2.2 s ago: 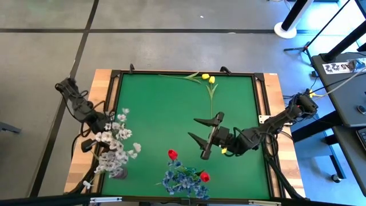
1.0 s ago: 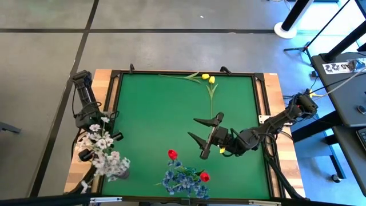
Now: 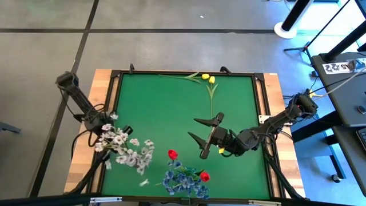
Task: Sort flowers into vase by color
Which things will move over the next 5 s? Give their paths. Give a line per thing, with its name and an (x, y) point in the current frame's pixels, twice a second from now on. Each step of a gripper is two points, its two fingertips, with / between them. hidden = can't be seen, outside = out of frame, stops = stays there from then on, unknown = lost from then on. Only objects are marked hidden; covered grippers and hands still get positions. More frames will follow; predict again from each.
white blossom bunch: (127, 149) (129, 151) (131, 153) (133, 155) (133, 157) stops
yellow tulip: (212, 96) (212, 96) (212, 96) (212, 96) (212, 96) (211, 96) (209, 97) (200, 101) (182, 107) (165, 114) (158, 113)
yellow tulip: (188, 77) (188, 77) (188, 77) (188, 77) (188, 77) (188, 77) (183, 78) (174, 78) stops
robot's left gripper: (129, 155)/(129, 155) (134, 157)/(134, 158) (139, 156)/(135, 161) (129, 151)/(126, 157) (123, 146)/(122, 152) (125, 131)/(125, 136) (131, 119)/(132, 125) (142, 122)/(143, 126) (149, 114)/(150, 123) (156, 113)/(156, 123) (156, 109)/(155, 119)
robot's right gripper: (188, 132)/(194, 120) (188, 132)/(193, 120) (189, 131)/(195, 119) (187, 117)/(193, 107) (203, 92)/(212, 88) (211, 93)/(219, 91) (209, 93)/(210, 93) (196, 90)/(196, 90) (181, 106)/(181, 106) (162, 116)/(162, 116) (159, 113)/(159, 113)

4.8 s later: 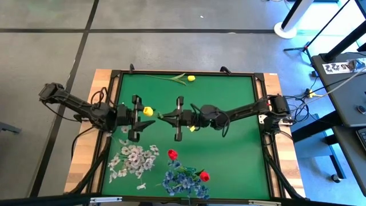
white blossom bunch: (134, 159) (134, 159) (134, 160) (133, 161) (133, 162) (130, 174) (127, 189) (125, 195) stops
yellow tulip: (159, 116) (155, 112) (148, 116) (140, 125) (132, 135) (127, 142) (116, 147) (105, 154) (107, 162) (108, 168) (109, 169)
robot's left gripper: (155, 111)/(155, 121) (158, 110)/(158, 112) (140, 114)/(140, 114) (120, 131)/(119, 132) (123, 137)/(123, 137) (133, 144)/(132, 144) (123, 142)/(122, 143) (106, 159)/(106, 159) (111, 168)/(111, 168) (108, 170)/(108, 171) (110, 170)/(109, 171)
robot's right gripper: (158, 116)/(158, 116) (158, 113)/(159, 112) (162, 139)/(162, 127) (169, 153)/(172, 139) stops

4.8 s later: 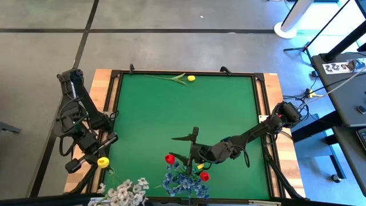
white blossom bunch: (124, 195) (124, 195) (122, 195) (121, 196) (126, 183) (125, 158) (131, 159) (140, 167) (146, 171) stops
purple-gray vase: hidden hidden hidden hidden (134, 200) (142, 183) (147, 177) (151, 175) (154, 174) stops
yellow tulip: (109, 169) (110, 170) (114, 170) (116, 171) (118, 167) (120, 167) (131, 167) (145, 167) (152, 164) stops
robot's left gripper: (109, 170)/(108, 171) (110, 170)/(110, 171) (115, 172)/(114, 172) (116, 172)/(115, 172) (120, 166)/(119, 166) (118, 166)/(118, 166) (127, 173)/(127, 173) (145, 169)/(145, 170) (159, 156)/(158, 156) (153, 163)/(151, 165) (148, 157)/(143, 165)
robot's right gripper: (169, 152)/(172, 139) (170, 152)/(172, 138) (170, 152)/(172, 138) (171, 148)/(174, 136) (172, 144)/(176, 132) (172, 143)/(176, 130) (172, 143)/(176, 130) (172, 143)/(176, 130) (178, 138)/(182, 126) (185, 128)/(190, 117) (187, 117)/(193, 106)

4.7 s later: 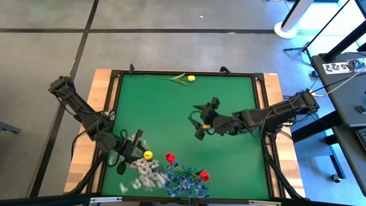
yellow tulip: (152, 161) (155, 163) (158, 166) stops
yellow tulip: (174, 78) (174, 78) (174, 78) (174, 78) (174, 78) (174, 79) (174, 80) (181, 88) (190, 105) (192, 107) (192, 107)
robot's left gripper: (152, 156)/(149, 162) (145, 158)/(140, 166) (140, 129)/(137, 138) (145, 125)/(144, 133) (147, 127)/(146, 135) (146, 132)/(143, 140) (146, 132)/(143, 140) (146, 132)/(143, 140) (156, 134)/(154, 142) (163, 129)/(162, 137) (164, 129)/(162, 137)
robot's right gripper: (188, 118)/(194, 108) (188, 116)/(194, 106) (194, 101)/(201, 93) (205, 88)/(211, 82) (193, 83)/(198, 77) (192, 78)/(197, 75) (193, 78)/(194, 78) (197, 95)/(197, 95) (208, 117)/(210, 113) (200, 110)/(205, 103) (198, 111)/(202, 106)

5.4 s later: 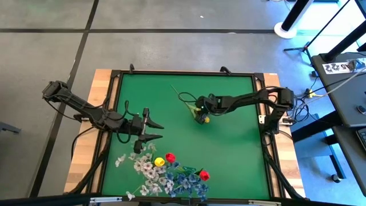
yellow tulip: (192, 107) (192, 108) (185, 113) (178, 120) (172, 117) (168, 112) (171, 105) (171, 108) (146, 122) (121, 136) (97, 192)
robot's left gripper: (164, 129)/(162, 137) (164, 129)/(162, 137) (163, 133)/(161, 141) (172, 133)/(171, 141) (174, 125)/(174, 133) (172, 116)/(173, 122) (174, 107)/(175, 112) (176, 104)/(177, 106) (171, 105)/(171, 105) (136, 132)/(136, 132) outside
robot's right gripper: (199, 111)/(201, 107) (196, 116)/(200, 110) (200, 112)/(200, 111) (188, 121)/(188, 120) (185, 121)/(185, 120) (183, 119)/(183, 119) (181, 116)/(181, 116) (176, 114)/(177, 113) (172, 117)/(173, 111) (190, 144)/(190, 130) (199, 153)/(201, 140)

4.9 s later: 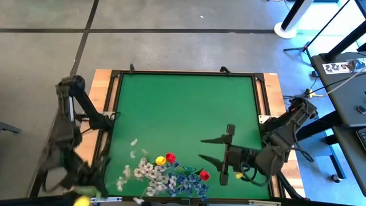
white blossom bunch: (148, 174) (149, 173) (149, 169) (149, 167) (150, 164) (150, 155) (151, 146) (149, 141) (145, 128) (141, 116) (138, 113)
purple-gray vase: (158, 174) (158, 174) (159, 172) (159, 171) (159, 170) (160, 164) (161, 158) (160, 153) (155, 143) (151, 133) (148, 128)
yellow tulip: (160, 165) (160, 165) (160, 161) (161, 159) (161, 158) (163, 150) (165, 141) (163, 136) (158, 125) (153, 114) (150, 110)
yellow tulip: (91, 190) (117, 201) (133, 196) (140, 193) (141, 191) (151, 182) (157, 165) (154, 149) (151, 138) (147, 128) (146, 123)
robot's left gripper: (105, 198)/(105, 198) outside (152, 194)/(152, 194) (151, 188)/(151, 188) (152, 186)/(152, 187) (161, 177)/(161, 177) (163, 163)/(163, 163) (166, 142)/(166, 142) (165, 135)/(165, 135) (157, 126)/(157, 126) (154, 119)/(154, 119)

